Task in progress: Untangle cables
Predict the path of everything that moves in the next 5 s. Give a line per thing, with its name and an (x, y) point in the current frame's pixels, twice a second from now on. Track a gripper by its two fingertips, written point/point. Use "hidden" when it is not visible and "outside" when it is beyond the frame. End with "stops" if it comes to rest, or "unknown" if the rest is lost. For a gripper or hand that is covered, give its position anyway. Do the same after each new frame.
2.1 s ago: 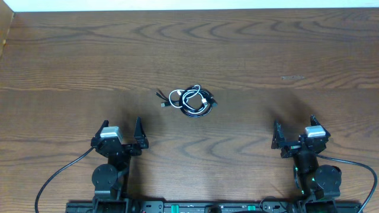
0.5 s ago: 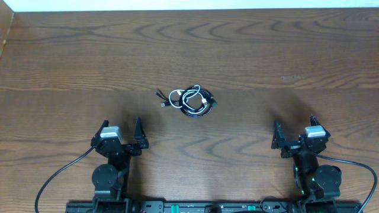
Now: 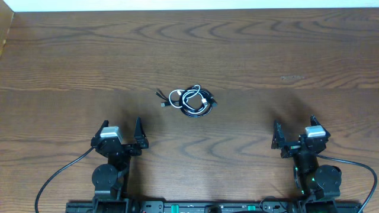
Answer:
white cable: (189, 99) (189, 99) (189, 99) (189, 99) (189, 99) (189, 99) (189, 99) (189, 99) (198, 104) (208, 111) (204, 114)
long black cable: (192, 102) (192, 102) (192, 102) (192, 102) (192, 102) (192, 102) (192, 102) (192, 102) (201, 107) (208, 114) (202, 116)
black USB cable: (192, 102) (192, 102) (192, 102) (192, 102) (192, 102) (192, 102) (192, 102) (192, 102) (201, 107) (208, 114) (202, 116)
robot's left gripper: (109, 121)/(139, 119) (109, 121)/(139, 119) (109, 121)/(139, 119) (113, 128)/(141, 124) (113, 120)/(143, 115) (122, 117)/(150, 114) (126, 79)/(155, 77) (166, 91)/(187, 93) (181, 106)/(196, 109) (206, 110)/(207, 110) (208, 106)/(210, 106)
robot's right gripper: (275, 121)/(308, 117) (275, 121)/(308, 117) (275, 121)/(308, 117) (273, 123)/(304, 121) (271, 116)/(302, 115) (265, 106)/(295, 103) (264, 105)/(293, 103) (264, 105)/(293, 103) (264, 105)/(293, 103) (263, 106)/(288, 103) (238, 116)/(257, 112)

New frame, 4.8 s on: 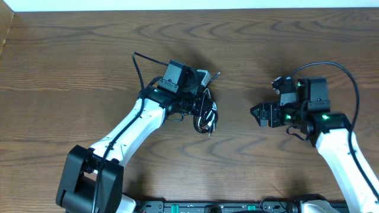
white cable: (208, 113) (199, 116) (200, 116) (202, 116) (203, 114) (201, 114) (212, 116) (221, 119) (223, 121) stops
long black cable: (205, 114) (198, 119) (200, 120) (204, 121) (205, 120) (212, 120) (218, 123) (222, 125) stops
black USB cable: (205, 114) (198, 119) (200, 120) (204, 121) (205, 119) (199, 120) (207, 117) (216, 115) (219, 114) stops
robot's left gripper: (210, 105)/(212, 106) (189, 109)/(202, 112) (183, 116)/(192, 118) (193, 118)/(194, 118) (197, 111)/(198, 111) (186, 120)/(187, 120) (200, 115)/(201, 115) (210, 115)/(211, 115) (198, 123)/(210, 125) (204, 126)/(213, 121) (203, 128)/(211, 122)
robot's right gripper: (251, 110)/(271, 107) (222, 117)/(240, 110) (209, 114)/(225, 106) (208, 117)/(219, 114) (214, 121)/(215, 121) (244, 113)/(244, 113) (238, 108)/(245, 109) (226, 118)/(226, 117) (235, 116)/(235, 116) stops

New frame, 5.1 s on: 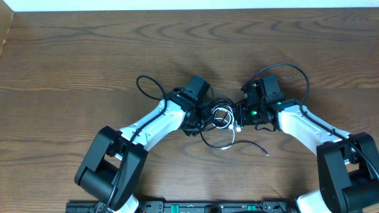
long black cable: (224, 125) (224, 125) (226, 125) (222, 127) (212, 131) (212, 131) (212, 131) (212, 131) (212, 131) (211, 130) (208, 127)
robot's left gripper: (203, 129)/(211, 123) (202, 129)/(209, 123) (204, 133)/(210, 129) (192, 129)/(193, 128) (168, 108)/(179, 103) (195, 120)/(207, 131) (206, 114)/(218, 124) (197, 131)/(219, 121) (195, 137)/(210, 121) (203, 134)/(211, 125) (202, 127)/(203, 126)

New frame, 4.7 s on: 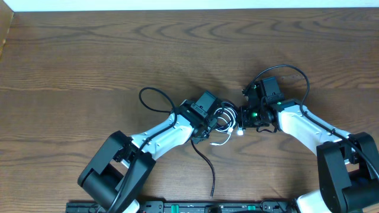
white cable: (220, 120) (218, 120) (217, 121) (219, 121) (218, 115) (212, 108) (215, 111) (221, 113) (220, 115) (218, 117) (218, 118)
long black cable: (211, 130) (206, 125) (201, 120) (202, 120) (205, 113) (208, 103) (213, 103) (223, 109) (227, 120) (230, 131) (231, 133)
black USB cable: (219, 117) (215, 117) (212, 117) (213, 117) (211, 114) (206, 109) (210, 111) (217, 113) (217, 125) (216, 136) (216, 138)
robot's left gripper: (204, 131)/(210, 125) (185, 124)/(185, 123) (168, 109)/(186, 100) (206, 122)/(225, 122) (210, 119)/(211, 119) (205, 97)/(206, 97) (215, 96)/(216, 97) (227, 102)/(228, 103) (220, 104)/(221, 105) (198, 103)/(202, 103) (198, 113)/(205, 113)
robot's right gripper: (237, 120)/(237, 120) (237, 120)/(237, 120) (237, 120)/(237, 120) (237, 120)/(237, 120) (237, 121)/(237, 121) (251, 96)/(259, 97) (234, 101)/(242, 99) (235, 92)/(241, 90) (255, 97)/(255, 97) (243, 115)/(247, 115) (228, 126)/(237, 128)

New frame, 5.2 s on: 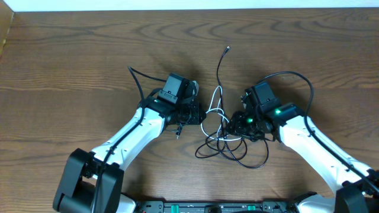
white cable: (218, 118) (216, 121) (214, 116) (168, 91) (150, 80) (165, 83) (173, 89) (177, 96) (180, 99) (182, 99) (186, 102)
long black cable: (231, 133) (234, 133) (236, 130) (216, 99) (187, 92) (192, 102) (194, 105) stops
black USB cable: (216, 138) (217, 137) (220, 133) (197, 107) (175, 102) (187, 101) (190, 103) (189, 105) (190, 107) (192, 108) (192, 109)
robot's left gripper: (199, 116)/(206, 116) (199, 119)/(209, 119) (197, 116)/(198, 116) (138, 85)/(139, 85) (138, 75)/(138, 74) (188, 51)/(188, 51) (191, 48)/(191, 48) (198, 60)/(198, 59) (211, 60)/(211, 60) (208, 57)/(209, 57) (180, 95)/(190, 93)
robot's right gripper: (226, 129)/(235, 132) (232, 118)/(232, 118) (249, 114)/(249, 114) (292, 106)/(292, 106) (296, 102)/(296, 102) (244, 109)/(251, 111) (223, 107)/(232, 107) (200, 111)/(209, 99) (192, 107)/(197, 93) (196, 95)/(196, 95) (231, 79)/(231, 79)

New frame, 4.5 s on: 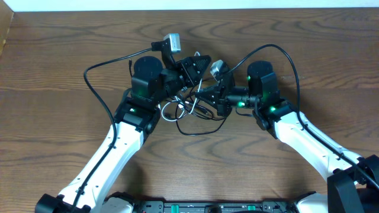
white cable: (182, 99) (186, 102) (190, 105) (194, 106) (196, 87) (198, 74) (199, 70) (198, 68) (198, 70) (198, 63) (195, 64)
robot's left gripper: (208, 57)/(209, 57) (180, 95)/(190, 93) (161, 110)/(172, 108) (170, 110)/(171, 110) (182, 56)/(183, 56) (184, 46)/(184, 46) (190, 39)/(191, 39) (191, 39)/(192, 39) (192, 43)/(192, 43) (190, 32)/(191, 33) (183, 31)/(184, 31)
robot's right gripper: (196, 95)/(196, 95) (231, 79)/(231, 79) (237, 79)/(243, 77) (225, 98)/(232, 97) (219, 95)/(227, 93) (200, 97)/(208, 91) (195, 89)/(204, 80) (191, 85)/(192, 84) (201, 85)/(204, 83) (189, 93)/(198, 82) (196, 91)/(205, 77)

